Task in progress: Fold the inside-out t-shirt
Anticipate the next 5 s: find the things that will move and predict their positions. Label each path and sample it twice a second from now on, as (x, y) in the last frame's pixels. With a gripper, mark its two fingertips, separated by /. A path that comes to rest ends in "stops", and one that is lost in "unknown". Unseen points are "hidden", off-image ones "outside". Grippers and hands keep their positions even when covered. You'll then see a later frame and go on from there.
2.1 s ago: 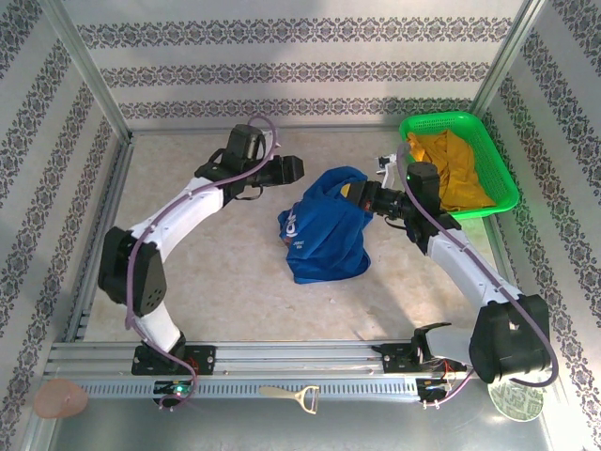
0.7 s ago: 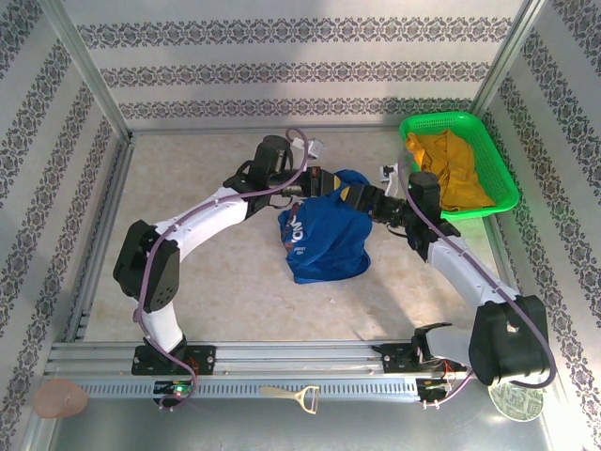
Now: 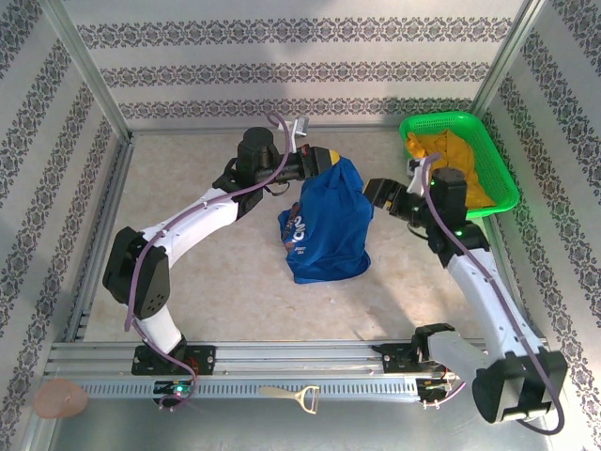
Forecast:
robot's left gripper: (337, 157)/(337, 157) (337, 156)/(337, 156) (312, 152)/(317, 150) (306, 175)/(318, 175) (317, 183)/(332, 188) (319, 181)/(331, 185) (323, 179)/(338, 183) (332, 174)/(332, 174) (332, 156)/(332, 156) stops
robot's right gripper: (365, 186)/(380, 194) (340, 179)/(354, 181) (351, 163)/(351, 163) (349, 170)/(350, 170) (349, 173)/(350, 173) (350, 173)/(350, 173) (351, 174)/(352, 174) (359, 183)/(359, 183) (368, 178)/(383, 188) (346, 170)/(365, 175) (345, 172)/(356, 173)

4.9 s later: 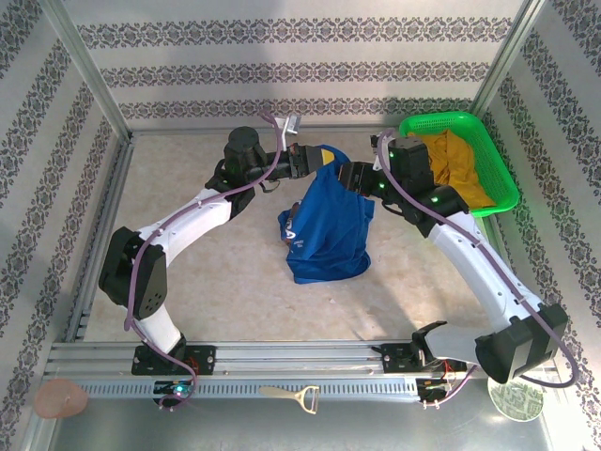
robot's left gripper: (332, 156)/(332, 156) (322, 158)/(322, 158) (311, 159)/(319, 154) (317, 170)/(331, 173) (322, 186)/(337, 194) (345, 190)/(345, 190) (332, 151)/(332, 151) (331, 146)/(331, 146) (330, 147)/(330, 147) (330, 147)/(330, 147) (316, 145)/(323, 143)
robot's right gripper: (343, 171)/(357, 174) (365, 162)/(366, 162) (367, 171)/(367, 171) (361, 172)/(361, 173) (361, 173)/(362, 173) (371, 175)/(372, 175) (363, 181)/(372, 188) (369, 162)/(381, 168) (346, 155)/(352, 159) (341, 155)/(341, 155) (369, 113)/(369, 114)

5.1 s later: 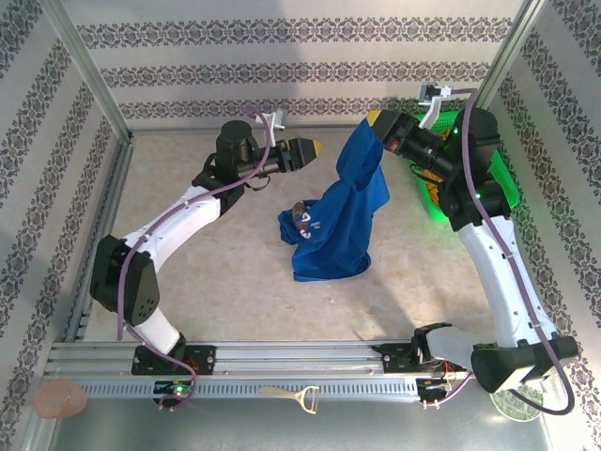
blue t-shirt: (341, 214) (345, 212) (342, 186) (327, 152) (301, 156) (294, 189) (296, 191) (300, 198) (306, 215) (307, 232) (308, 234)
robot's left gripper: (311, 149)/(321, 148) (280, 221)/(296, 217) (289, 223)/(290, 223) (215, 47)/(216, 47) (230, 203)/(241, 196) (232, 186)/(248, 179) (242, 169)/(261, 165) (263, 173)/(264, 172) (289, 241)/(303, 241) (228, 226)/(249, 214) (225, 249)/(248, 237)
robot's right gripper: (370, 115)/(370, 115) (393, 118)/(393, 118) (402, 115)/(402, 115) (466, 53)/(466, 54) (391, 178)/(391, 178) (392, 213)/(407, 225) (380, 204)/(399, 216) (365, 178)/(395, 192) (358, 169)/(377, 181) (316, 194)/(338, 199) (279, 203)/(299, 203)

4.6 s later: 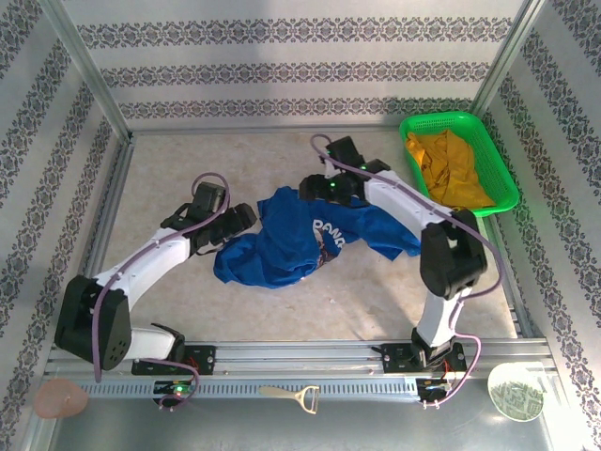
blue t-shirt: (307, 235) (308, 234) (314, 193) (306, 179) (288, 215) stops
robot's left gripper: (229, 230)/(251, 218) (225, 253)/(249, 242) (238, 202)/(238, 201) (205, 154)/(208, 152) (198, 229)/(219, 215) (202, 225)/(227, 208) (199, 227)/(225, 209) (195, 224)/(220, 205) (201, 238)/(224, 218) (201, 272)/(219, 257) (200, 268)/(212, 258)
robot's right gripper: (304, 195)/(326, 198) (281, 205)/(298, 205) (333, 150)/(334, 151) (401, 107)/(402, 107) (383, 228)/(400, 237) (313, 195)/(331, 196) (308, 198)/(324, 198) (319, 206)/(320, 206) (379, 172)/(380, 172) (387, 216)/(388, 217) (387, 216)/(388, 216)

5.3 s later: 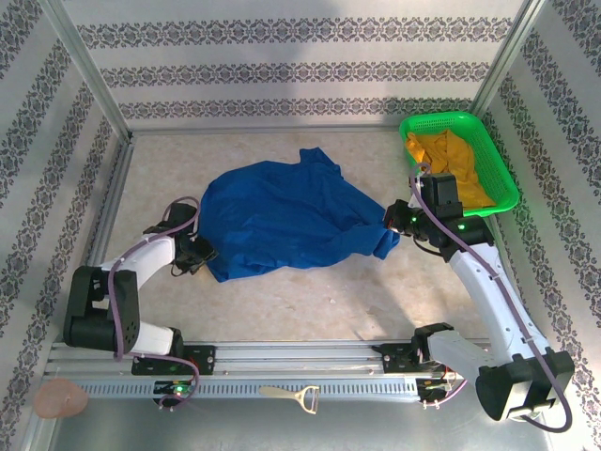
blue t-shirt: (286, 217) (307, 179) (327, 120) (322, 93) (300, 128) (291, 86) (296, 92) (307, 210) (306, 227) stops
robot's left gripper: (203, 264)/(212, 257) (207, 218)/(207, 218) (149, 19)/(149, 19) outside (152, 25)/(152, 24) (143, 27)/(143, 26) (162, 80)/(162, 80) (203, 235)/(203, 234) (197, 237)/(197, 237) (182, 251)/(199, 228) (186, 189)/(203, 166)
robot's right gripper: (387, 216)/(388, 216) (404, 179)/(404, 179) (537, 24)/(538, 25) outside outside outside (427, 78)/(428, 79) (392, 265)/(393, 265) (397, 282)/(398, 282) (396, 277)/(413, 291) (360, 192)/(372, 199)

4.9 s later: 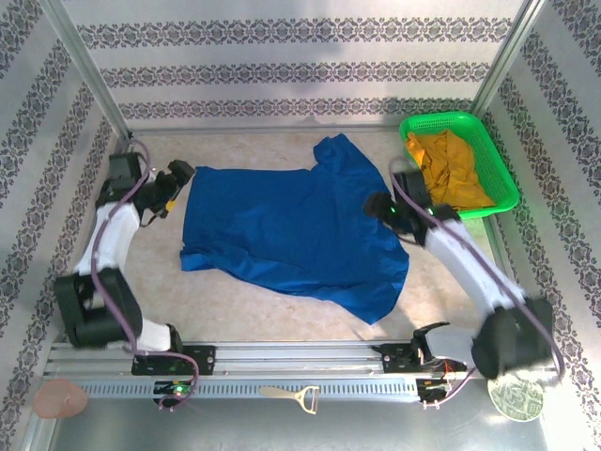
blue t-shirt: (304, 229) (304, 229) (304, 229) (300, 218) (296, 212) stops
robot's left gripper: (176, 199)/(193, 174) (216, 170)/(235, 151) (211, 172)/(228, 153) (209, 160)/(223, 139) (204, 151)/(216, 128) (206, 165)/(219, 142) (207, 171)/(220, 149) (200, 153)/(216, 131) (183, 205)/(204, 183) (181, 232)/(202, 209) (180, 231)/(202, 209)
robot's right gripper: (370, 207)/(387, 217) (339, 164)/(341, 165) (342, 171)/(346, 174) (346, 160)/(351, 165) (354, 142)/(359, 149) (341, 167)/(348, 174) (361, 174)/(368, 181) (357, 144)/(365, 151) (375, 237)/(394, 248) (372, 266)/(387, 276) (367, 270)/(382, 280)

